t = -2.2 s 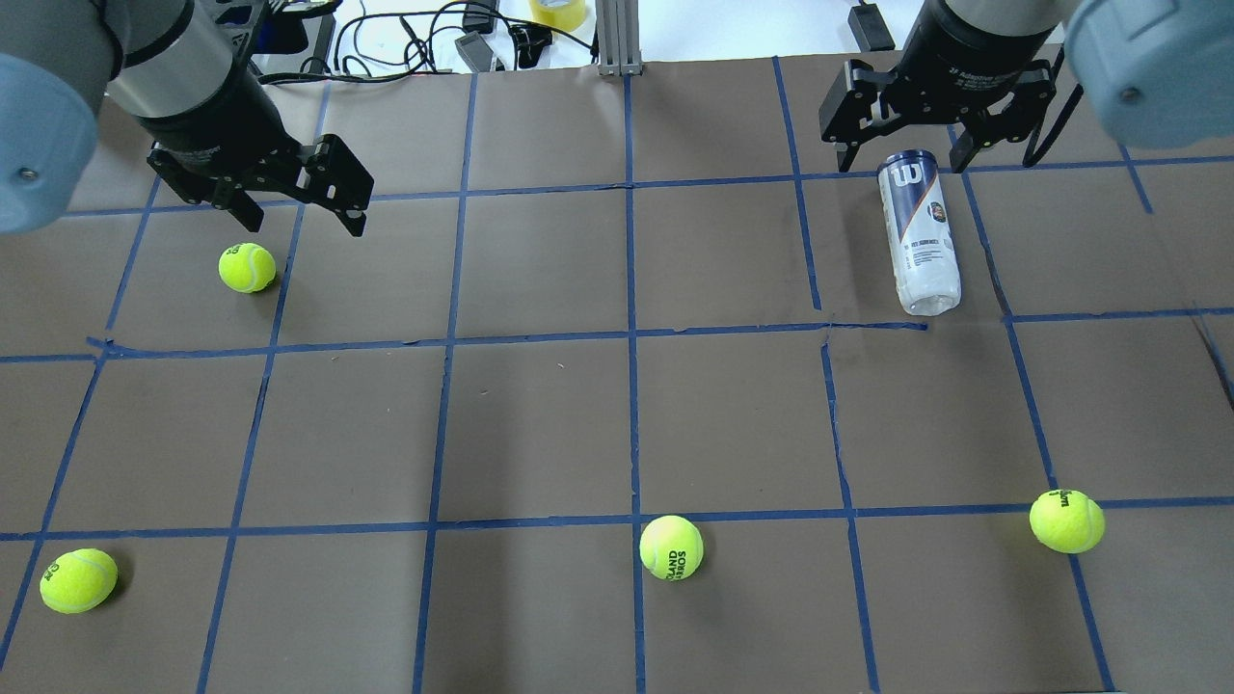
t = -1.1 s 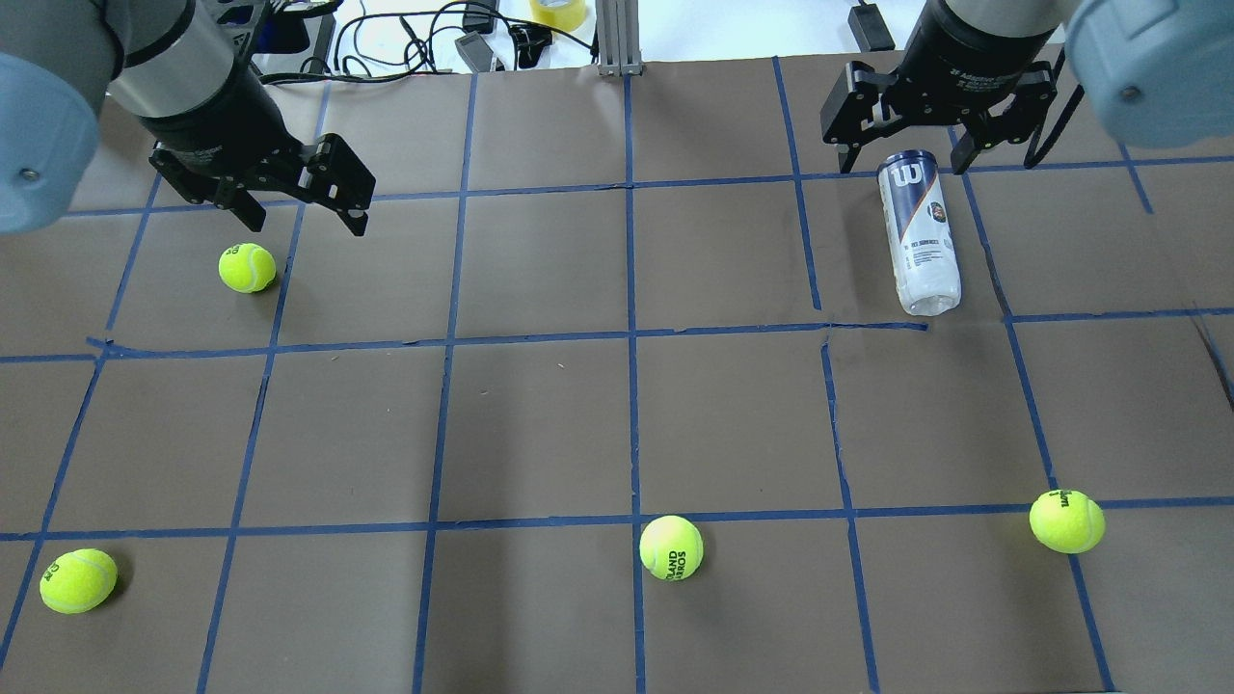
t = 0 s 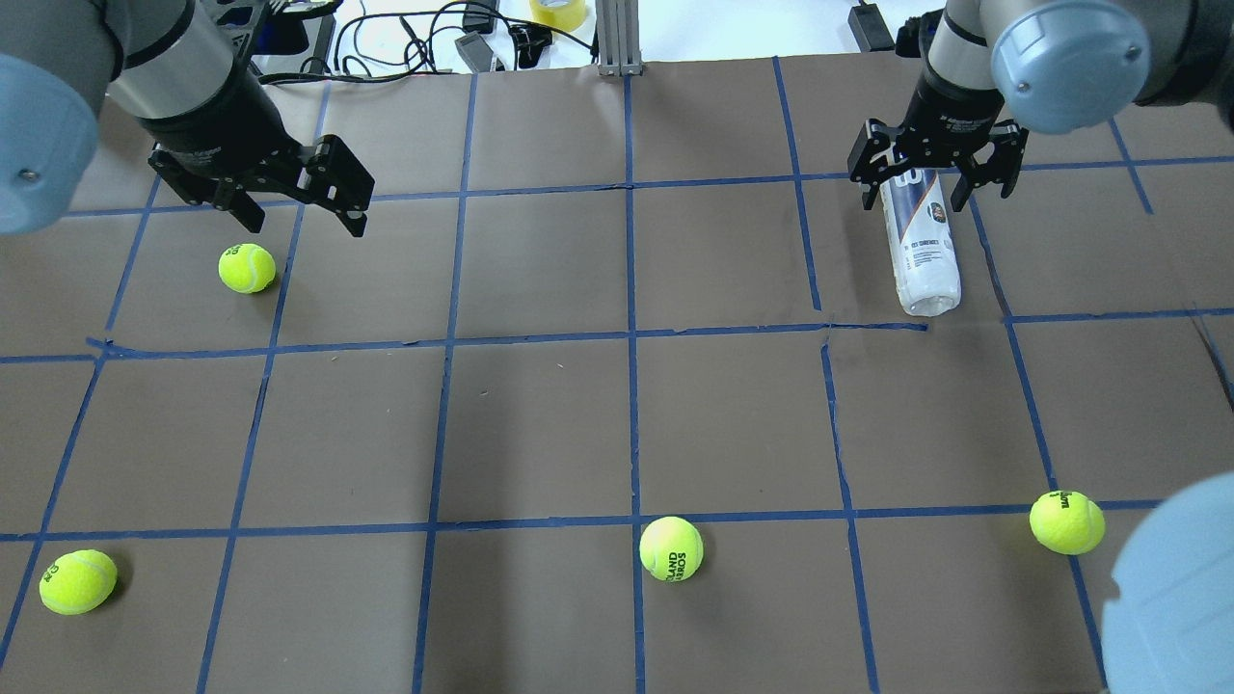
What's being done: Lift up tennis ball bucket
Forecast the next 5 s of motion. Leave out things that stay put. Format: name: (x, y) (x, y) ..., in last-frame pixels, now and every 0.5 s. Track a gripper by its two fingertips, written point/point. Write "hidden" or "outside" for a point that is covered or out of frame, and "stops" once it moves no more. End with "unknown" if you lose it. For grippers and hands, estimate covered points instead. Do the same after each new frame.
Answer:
white and navy tennis ball can: (920, 231) (916, 231) (912, 231) (908, 230) (892, 230) (806, 230) (720, 231) (639, 237) (569, 253) (531, 266) (528, 272)
robot's left gripper: (264, 225)/(358, 228) (266, 226)/(359, 229) (266, 226)/(359, 229) (266, 225)/(360, 228) (266, 225)/(360, 228) (265, 224)/(358, 227) (240, 218)/(334, 218) (207, 209)/(300, 207) (195, 208)/(291, 207) stops
robot's right gripper: (871, 201)/(953, 203) (882, 220)/(954, 221) (877, 230)/(944, 230) (874, 241)/(936, 241) (877, 241)/(928, 241) (821, 223)/(870, 216) (686, 248)/(726, 226) (633, 265)/(655, 231) (556, 286)/(566, 244) (538, 298)/(543, 253) (540, 304)/(546, 249)

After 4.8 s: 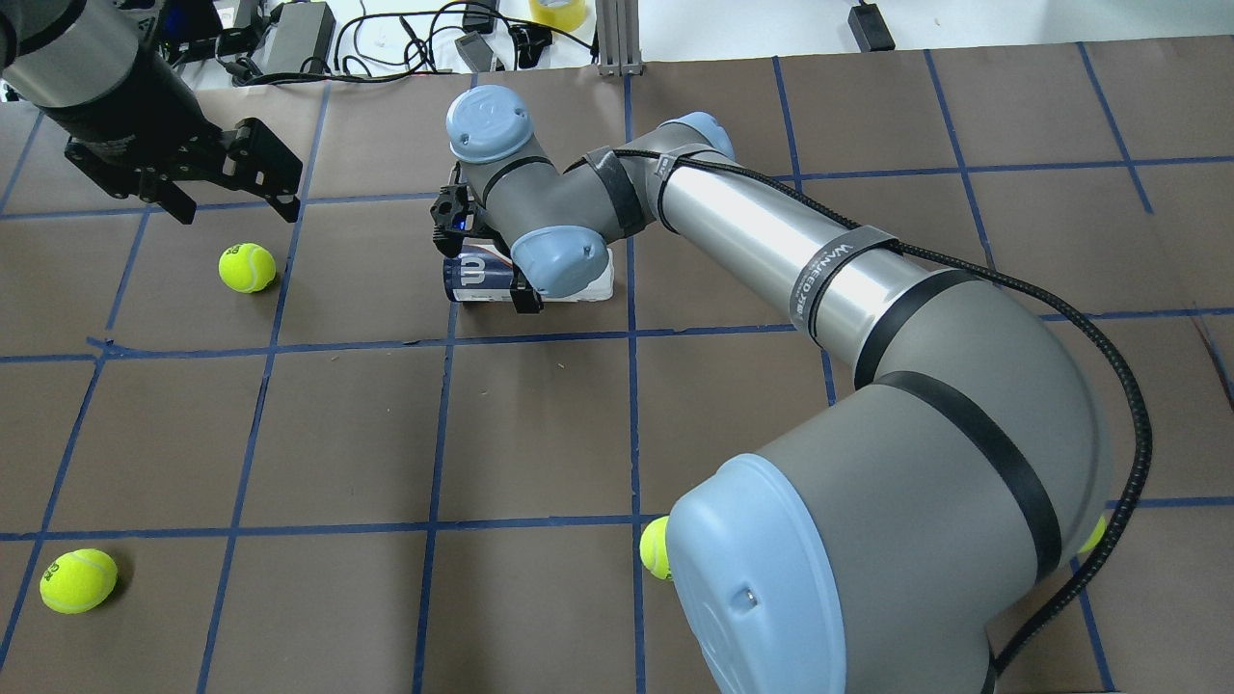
white and navy tennis ball can: (528, 272) (528, 272) (528, 272) (528, 272) (528, 272) (528, 272) (528, 272) (528, 272) (531, 261) (518, 244) (464, 203)
robot's left gripper: (196, 216)/(292, 214) (198, 218)/(293, 215) (218, 217)/(308, 212) (304, 208)/(378, 197) (377, 229)/(436, 212) (421, 250)/(472, 229) (435, 265)/(483, 244) (454, 268)/(497, 245) (472, 259)/(496, 244) (446, 198)/(455, 192) (423, 132)/(423, 132)
robot's right gripper: (539, 304)/(544, 252) (561, 270)/(570, 210) (691, 161)/(717, 98) (817, 142)/(878, 94) (842, 164)/(934, 150) (847, 153)/(946, 148) (852, 147)/(954, 141) (856, 147)/(958, 140) (857, 149)/(960, 143) (857, 157)/(959, 150) (858, 162)/(961, 155)

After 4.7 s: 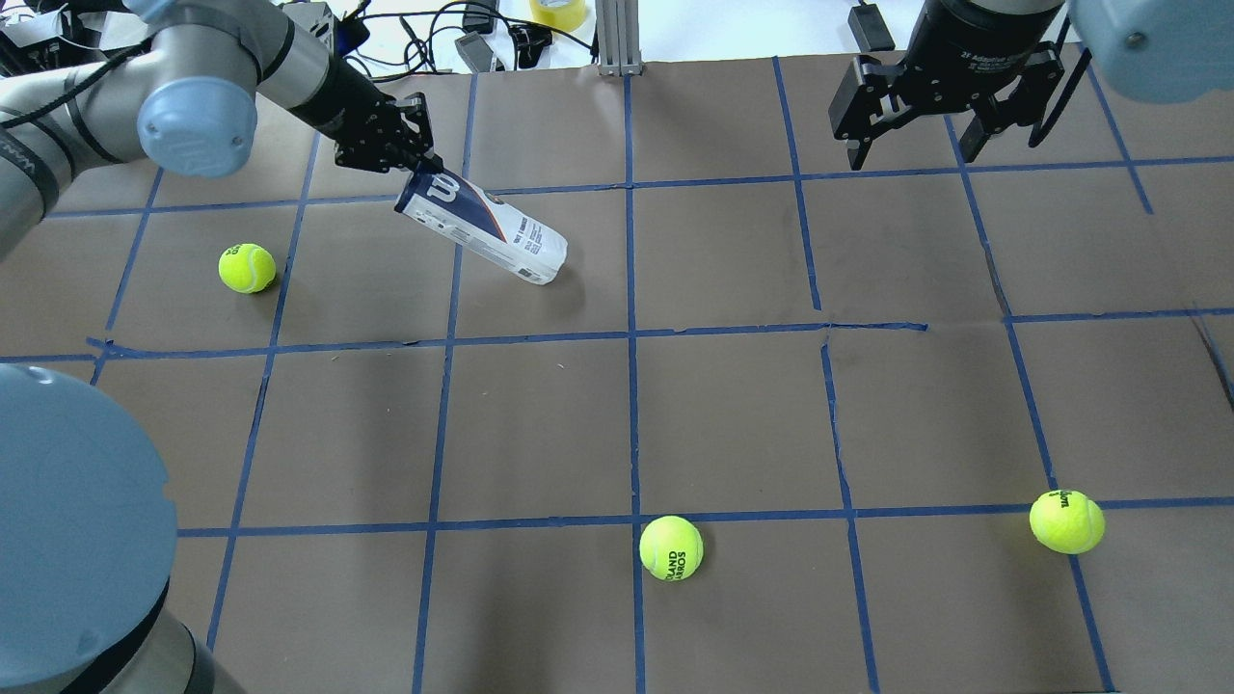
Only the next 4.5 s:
white and navy tennis ball can: (482, 224) (453, 190) (465, 169) (501, 182) (523, 197) stops
robot's left gripper: (431, 170)/(436, 167) (431, 120)/(431, 120) (479, 109)/(479, 109) (513, 139)/(513, 139) (527, 150)/(527, 150) (509, 147)/(559, 151) (448, 118)/(533, 119) (319, 147)/(410, 140) (299, 198)/(390, 192) (268, 206)/(363, 200)

